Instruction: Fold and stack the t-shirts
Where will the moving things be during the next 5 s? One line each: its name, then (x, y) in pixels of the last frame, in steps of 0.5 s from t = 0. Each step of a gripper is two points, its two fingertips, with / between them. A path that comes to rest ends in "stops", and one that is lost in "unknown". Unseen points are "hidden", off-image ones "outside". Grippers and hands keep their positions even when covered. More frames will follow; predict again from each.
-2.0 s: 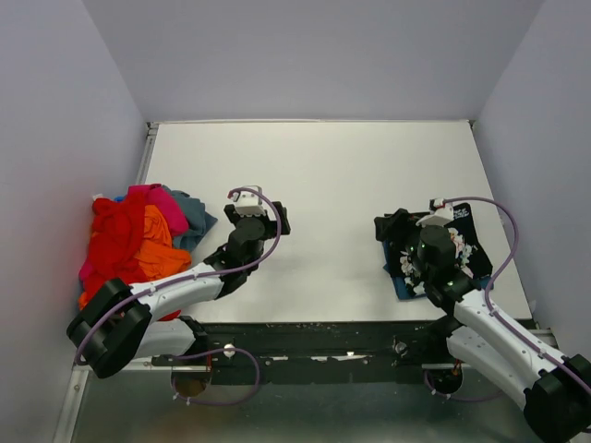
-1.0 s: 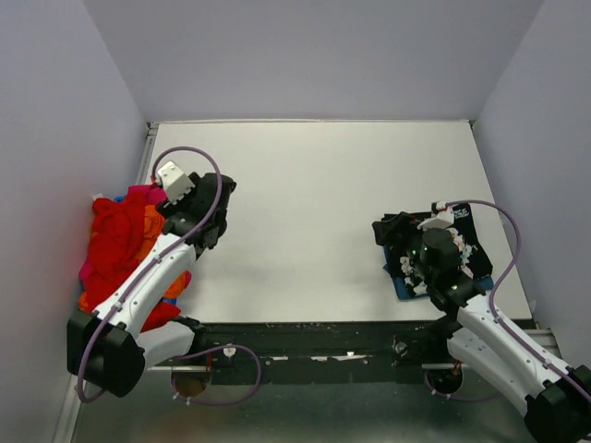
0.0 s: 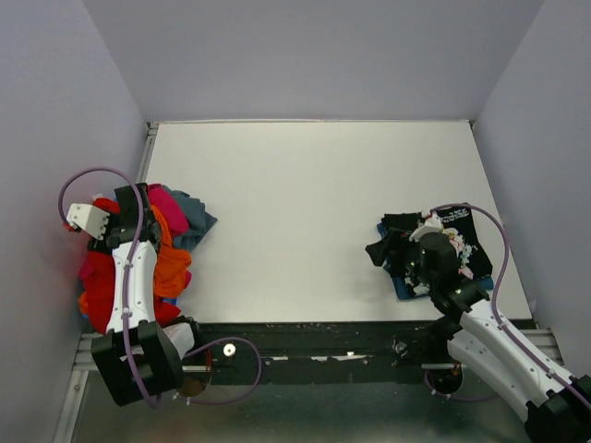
red t-shirt: (117, 263) (117, 263) (152, 227) (219, 181) (300, 197) (327, 203) (324, 203) (324, 202) (318, 200) (307, 200) (308, 200)
folded black floral t-shirt stack: (436, 252) (436, 252) (436, 252) (436, 252) (436, 252) (436, 252) (436, 252) (436, 252) (436, 252) (438, 252) (449, 254)
robot's left gripper: (112, 250)/(117, 234) (112, 232)/(112, 232) (136, 144)/(136, 144) (286, 18)/(286, 18) (266, 136)/(266, 136) (247, 211)/(273, 205) (277, 232)/(301, 230) (276, 226)/(276, 226) (212, 197)/(212, 197) (212, 193)/(231, 182) (269, 218)/(293, 216)
robot's right gripper: (369, 246)/(391, 249) (368, 250)/(391, 253) (371, 245)/(394, 248) (373, 246)/(395, 249) (375, 244)/(397, 248) (357, 246)/(376, 248) (357, 232)/(374, 234) (362, 232)/(378, 235) (365, 232)/(381, 237) (370, 242)/(381, 246) (394, 239)/(404, 247)

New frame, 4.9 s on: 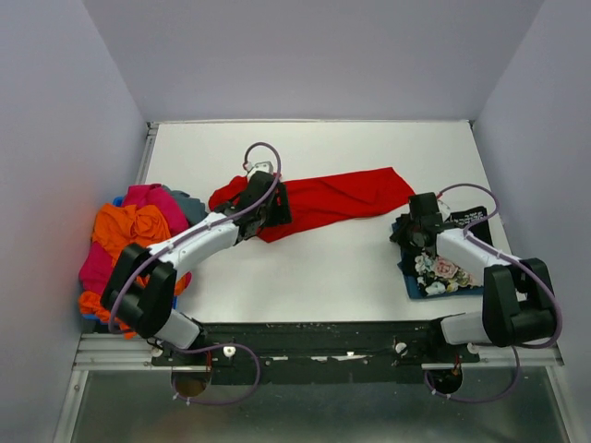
red t-shirt: (308, 200) (308, 200) (308, 200) (308, 200) (307, 202) (295, 218) (290, 225) (287, 227) stops
robot's left gripper: (266, 217)/(289, 214) (291, 211)/(291, 211) (261, 214)/(262, 214) (270, 216)/(290, 218) (280, 225)/(280, 225) (233, 253)/(233, 253) (222, 252)/(240, 245) (235, 216)/(254, 213) (236, 215)/(247, 214) (235, 214)/(235, 214) (221, 223)/(221, 223)
robot's right gripper: (393, 239)/(403, 246) (394, 238)/(405, 246) (390, 236)/(402, 244) (387, 236)/(401, 245) (385, 235)/(398, 244) (383, 235)/(396, 244) (381, 237)/(394, 246) (381, 236)/(394, 245) (381, 237)/(394, 245) (381, 237)/(393, 246) (379, 227)/(390, 235)

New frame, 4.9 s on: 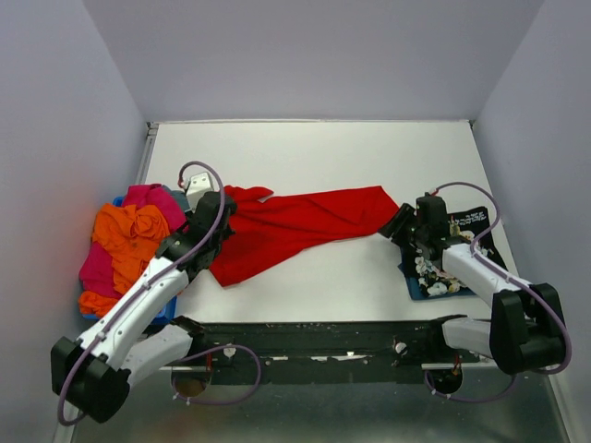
red t-shirt: (286, 227) (286, 227) (286, 227) (293, 224) (298, 217) (294, 211) (293, 212) (292, 213) (292, 214) (296, 217) (306, 224)
robot's left gripper: (220, 222)/(220, 222) (238, 254)/(238, 254) (237, 254)/(237, 254) (248, 271)/(248, 271) (217, 243)/(217, 243) (174, 221)/(174, 221) (187, 218)/(187, 218) (191, 216)/(191, 216) (193, 217)/(193, 217) (208, 217)/(208, 217) (248, 221)/(248, 221)
robot's right gripper: (380, 230)/(393, 238) (364, 224)/(372, 228) (363, 231)/(363, 231) (361, 207)/(361, 207) (362, 153)/(362, 153) (358, 162)/(368, 170) (377, 232)/(387, 239) (379, 237)/(385, 240) (378, 237)/(378, 237) (394, 234)/(394, 234) (414, 238)/(414, 238)

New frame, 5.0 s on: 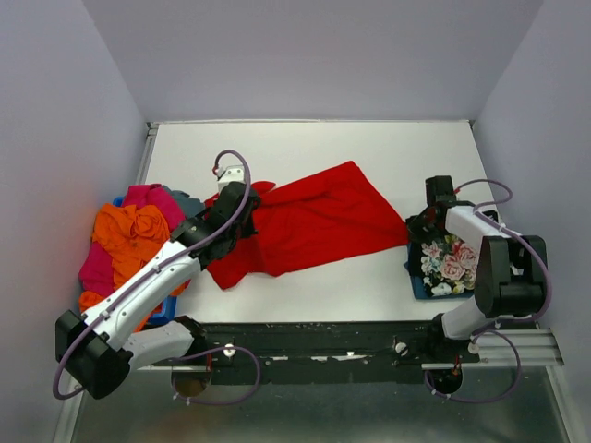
red t-shirt: (307, 224) (299, 214) (302, 179) (301, 166) (314, 234) (304, 113) (308, 124) (304, 181) (300, 196) (302, 189) (302, 184)
robot's left gripper: (247, 221)/(247, 221) (246, 192)/(246, 192) (214, 91)/(214, 91) (73, 25)/(73, 25) (223, 45)/(223, 45) outside (235, 108)/(235, 108) (223, 215)/(223, 215) (225, 223)/(225, 223) (225, 182)/(225, 182) (222, 159)/(222, 159)
robot's right gripper: (412, 238)/(412, 238) (420, 222)/(420, 222) (428, 117)/(428, 117) (497, 108)/(497, 108) (418, 115)/(418, 115) (445, 23)/(445, 23) (406, 150)/(406, 150) (407, 232)/(407, 232) (413, 245)/(413, 245) (409, 225)/(409, 225) (405, 203)/(405, 203)

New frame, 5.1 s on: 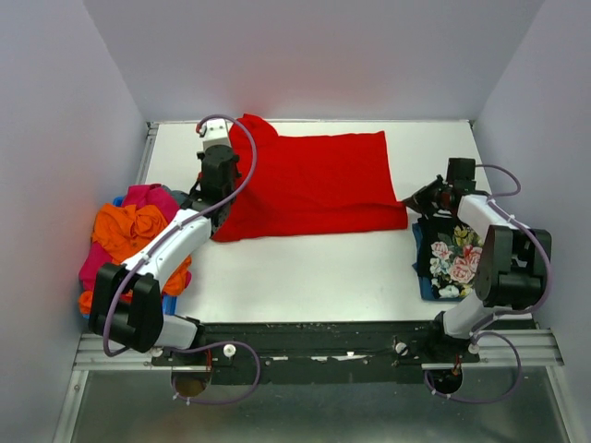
red t-shirt: (302, 183) (302, 180) (302, 179) (302, 179) (302, 179) (302, 179) (304, 180) (316, 183) stops
robot's left gripper: (222, 157)/(222, 157) (218, 145)/(218, 145) (217, 142)/(217, 142) (228, 138)/(228, 138) (234, 141)/(234, 141) (230, 139)/(234, 139) (219, 141)/(240, 136) (216, 205)/(229, 197) (217, 220)/(227, 212) (226, 227)/(236, 219) (234, 222)/(234, 222)
robot's right gripper: (404, 202)/(404, 202) (400, 193)/(400, 193) (397, 184)/(397, 184) (396, 184)/(402, 196) (392, 204)/(399, 213) (397, 215)/(401, 221) (403, 218)/(403, 218) (426, 211)/(426, 211) stops

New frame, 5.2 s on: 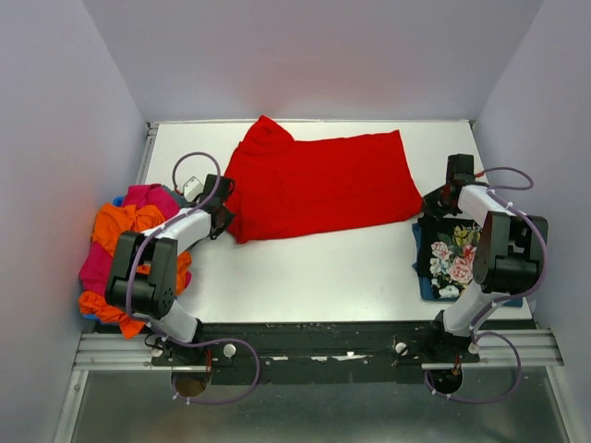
robot's left gripper: (224, 223)/(224, 223) (206, 228)/(207, 227) (225, 227)/(235, 221) (229, 238)/(244, 234) (233, 235)/(242, 234) (231, 234)/(231, 234) (216, 236)/(220, 235) (215, 240)/(228, 237) (223, 243)/(225, 243) (211, 242)/(211, 242) (218, 254)/(228, 247)

